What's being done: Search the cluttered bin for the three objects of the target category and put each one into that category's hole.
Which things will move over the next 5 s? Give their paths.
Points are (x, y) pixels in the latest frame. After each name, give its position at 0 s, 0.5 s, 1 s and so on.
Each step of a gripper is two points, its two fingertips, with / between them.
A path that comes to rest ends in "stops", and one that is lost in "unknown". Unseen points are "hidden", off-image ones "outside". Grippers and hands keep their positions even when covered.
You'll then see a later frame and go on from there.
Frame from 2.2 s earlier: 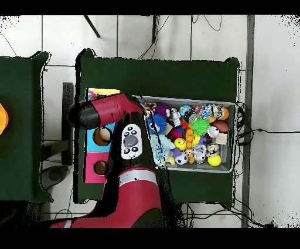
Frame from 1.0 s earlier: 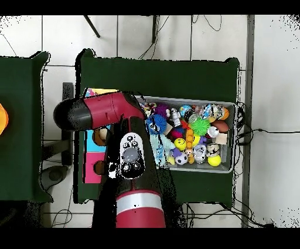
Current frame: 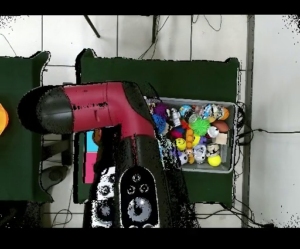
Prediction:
gripper: (89, 95)/(101, 98) (114, 89)/(128, 94) (134, 84)/(147, 89) (132, 87)/(144, 91) (131, 89)/(143, 93) (133, 92)/(144, 95) (137, 94)/(147, 97) (141, 94)/(151, 96) (142, 95)/(151, 97) (140, 100)/(149, 101) (135, 103)/(144, 104)

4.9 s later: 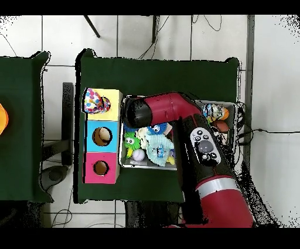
gripper: (136, 102)/(146, 103) (132, 106)/(141, 107) (135, 108)/(144, 108) (140, 106)/(149, 107) (140, 105)/(148, 106) (136, 105)/(145, 106) (135, 106)/(144, 106) (132, 108)/(140, 109) stops

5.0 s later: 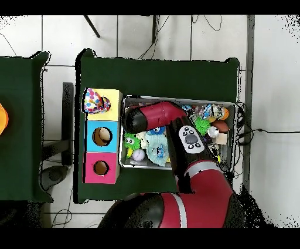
polka-dot cloth: (141, 108) (141, 108) (142, 109) (141, 107) (137, 106) (131, 103) (122, 102) (106, 106) (99, 108) (98, 110) (97, 114)
gripper: (134, 109)/(139, 109) (139, 110)/(139, 110) (139, 110)/(139, 110) (137, 109)/(137, 109) (134, 104)/(134, 104) (129, 102)/(129, 102) (119, 102)/(119, 102) (101, 108)/(101, 108) (96, 112)/(96, 112) (98, 115)/(98, 115) (98, 122)/(98, 122)

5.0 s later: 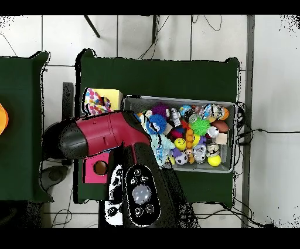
polka-dot cloth: (97, 114) (95, 117) (89, 120) (92, 119) (96, 120) (95, 118) (94, 111) (96, 103) (102, 101) stops
gripper: (98, 120)/(98, 120) (93, 125)/(93, 125) (82, 126)/(82, 126) (87, 125)/(87, 125) (98, 126)/(98, 126) (100, 125)/(100, 125) (94, 116)/(94, 116) (93, 109)/(93, 109) (112, 104)/(112, 104) stops

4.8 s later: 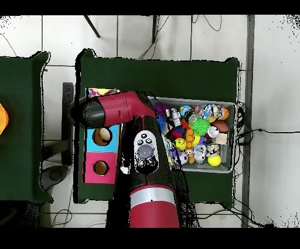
polka-dot cloth: (104, 102) (102, 101) (102, 98) (102, 97) (100, 98) (99, 101) (99, 102) (99, 103) (98, 102) (97, 100) hidden
gripper: (114, 102)/(114, 102) (111, 103)/(111, 103) (109, 101)/(109, 101) (103, 97)/(103, 97) (98, 100)/(98, 100) (101, 104)/(101, 104) (103, 107)/(103, 107) (104, 107)/(104, 107) (102, 106)/(102, 106) (103, 103)/(103, 103) (105, 102)/(105, 102)

